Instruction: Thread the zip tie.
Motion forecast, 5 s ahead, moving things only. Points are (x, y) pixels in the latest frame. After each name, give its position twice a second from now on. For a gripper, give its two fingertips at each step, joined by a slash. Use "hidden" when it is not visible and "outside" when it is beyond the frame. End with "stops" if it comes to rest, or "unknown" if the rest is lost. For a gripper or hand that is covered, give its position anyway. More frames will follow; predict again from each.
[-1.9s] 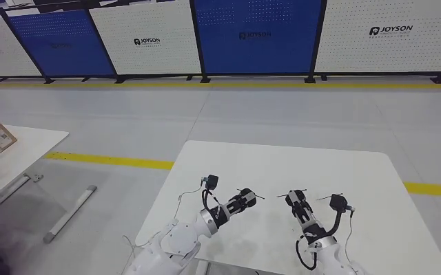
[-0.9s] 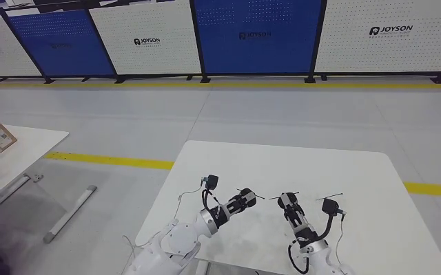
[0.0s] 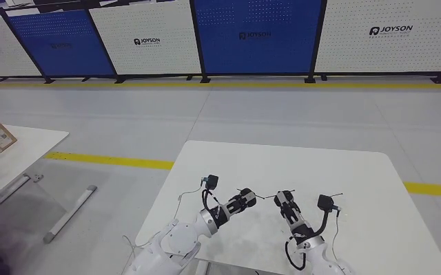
black zip tie: (280, 195) (282, 195) (281, 195) (280, 195) (278, 195) (277, 195) (275, 195) (277, 194) (279, 193) (282, 193) (289, 195)
robot's right gripper: (278, 191)/(278, 191) (280, 192)/(280, 192) (277, 192)/(277, 192) (279, 192)/(279, 192) (275, 192)/(276, 192) (274, 193)/(274, 193) (274, 192)/(274, 192) (274, 190)/(274, 190) (280, 190)/(280, 190) (280, 190)/(281, 190) (287, 193)/(288, 193)

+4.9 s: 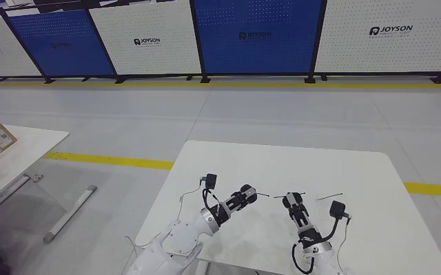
black zip tie: (289, 195) (287, 195) (285, 195) (286, 196) (286, 196) (286, 197) (286, 197) (285, 197) (282, 198) (279, 198) (277, 197)
robot's right gripper: (287, 192)/(288, 193) (285, 193)/(286, 193) (283, 192)/(283, 192) (282, 193)/(282, 193) (285, 193)/(285, 193) (284, 193)/(284, 194) (284, 193)/(284, 194) (283, 194)/(284, 194) (278, 195)/(279, 195) (278, 195)/(279, 195) (274, 194)/(274, 194)

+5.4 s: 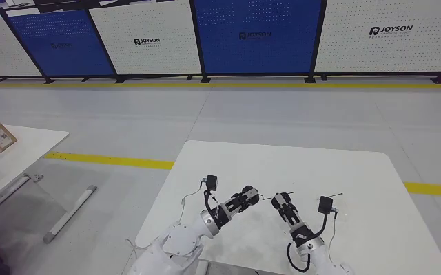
black zip tie: (254, 194) (255, 195) (256, 196) (257, 197) (258, 197) (259, 198) (259, 198) (259, 199) (259, 200) (260, 200) (259, 196)
robot's left gripper: (257, 189)/(257, 189) (257, 190)/(257, 190) (256, 192)/(258, 191) (257, 196)/(262, 192) (261, 197)/(262, 196) (263, 197)/(263, 197) (264, 198)/(264, 198) (263, 197)/(263, 197) (263, 198)/(263, 198) (265, 199)/(265, 199) (261, 200)/(266, 198)

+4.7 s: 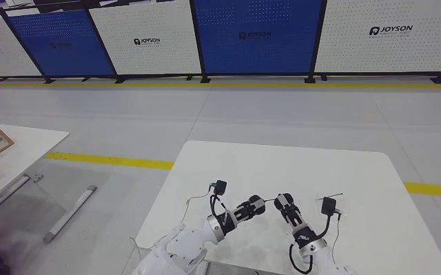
black zip tie: (260, 200) (258, 194) (258, 194) (257, 194) (255, 194) (255, 195) (254, 195) (254, 195) (252, 194) (250, 191) (249, 189)
black zip tie: (278, 199) (278, 199) (278, 199) (277, 199) (277, 199) (276, 200) (276, 200) (275, 200) (274, 197) (273, 192) (271, 187)
robot's left gripper: (264, 199)/(265, 199) (260, 197)/(263, 195) (258, 197)/(263, 195) (259, 197)/(263, 195) (261, 196)/(261, 195) (259, 195)/(261, 193) (259, 192)/(259, 192) (259, 194)/(260, 194) (260, 194)/(260, 194) (259, 194)/(260, 194) (253, 184)/(253, 184)
robot's right gripper: (278, 194)/(278, 194) (281, 194)/(281, 194) (281, 194)/(281, 194) (277, 194)/(278, 194) (278, 194)/(278, 194) (278, 194)/(278, 194) (277, 195)/(277, 195) (278, 195)/(278, 195) (277, 195)/(277, 195) (275, 194)/(278, 197) (277, 195)/(286, 206)

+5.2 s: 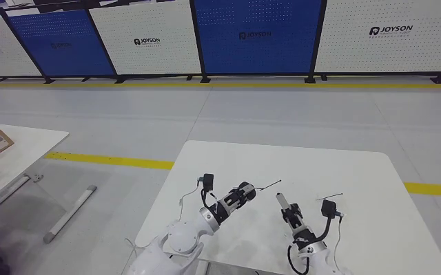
black zip tie: (248, 188) (248, 182) (251, 184) (254, 186) (257, 192) stops
black zip tie: (270, 185) (268, 175) (271, 178) (274, 182) (278, 189) (282, 193) (282, 193) (282, 195) (278, 196) (273, 196) (265, 196)
robot's left gripper: (253, 184)/(253, 184) (251, 178)/(251, 178) (253, 179)/(253, 179) (256, 182)/(256, 182) (261, 189)/(261, 189) (263, 192)/(263, 192) (263, 191)/(263, 191) (264, 193)/(264, 192) (264, 194)/(264, 194) (265, 192)/(265, 192) (263, 188)/(263, 188)
robot's right gripper: (278, 194)/(287, 206) (274, 198)/(299, 206) (267, 201)/(296, 204) (263, 201)/(289, 201) (267, 199)/(274, 198) (265, 199)/(274, 197) (262, 200)/(275, 198) (265, 198)/(273, 197) (269, 197)/(269, 197) stops

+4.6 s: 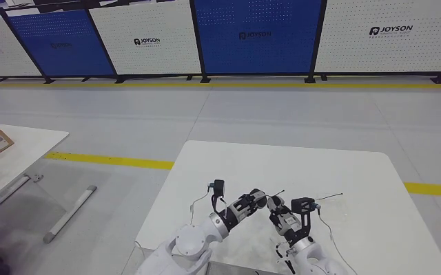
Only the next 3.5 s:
black zip tie: (260, 194) (259, 194) (259, 195) (247, 188) (232, 179) (231, 179) (227, 179) (225, 177)
black zip tie: (271, 196) (263, 196) (255, 195) (244, 189) (231, 181) (229, 181) (226, 181) (224, 179)
robot's left gripper: (264, 191)/(264, 191) (263, 188)/(263, 188) (263, 191)/(263, 191) (259, 187)/(259, 187) (235, 175)/(235, 175) (235, 176)/(235, 176) (228, 173)/(228, 173) (228, 173)/(228, 172)
robot's right gripper: (268, 198)/(269, 198) (268, 199)/(268, 199) (266, 199)/(267, 199) (263, 200)/(272, 198) (312, 205)/(326, 205) (315, 202)/(329, 203) (408, 203)/(388, 212) (407, 202)/(387, 212)

